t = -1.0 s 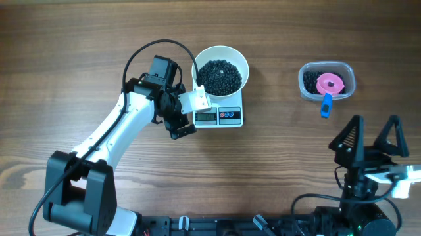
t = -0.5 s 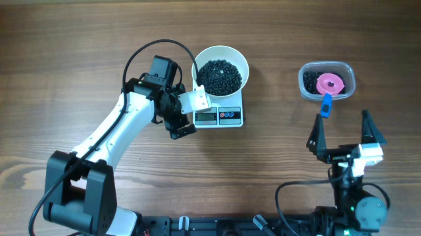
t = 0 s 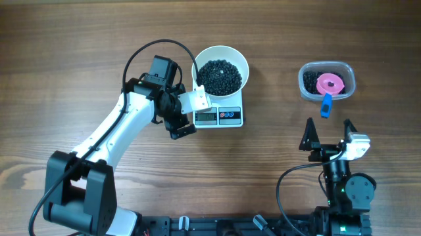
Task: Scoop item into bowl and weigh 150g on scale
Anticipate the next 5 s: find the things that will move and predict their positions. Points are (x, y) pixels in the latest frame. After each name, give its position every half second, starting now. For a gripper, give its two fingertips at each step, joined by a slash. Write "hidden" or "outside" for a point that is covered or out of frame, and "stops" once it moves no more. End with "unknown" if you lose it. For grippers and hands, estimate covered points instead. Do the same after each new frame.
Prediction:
robot's left gripper: (186, 100)/(193, 129) (186, 100)/(193, 129) (186, 100)/(193, 129) (186, 100)/(193, 129) (186, 100)/(193, 129) (185, 105)/(192, 133) (172, 88)/(185, 118) (126, 86)/(167, 103) (111, 118)/(148, 120) (115, 126)/(149, 124) (115, 126)/(149, 124)

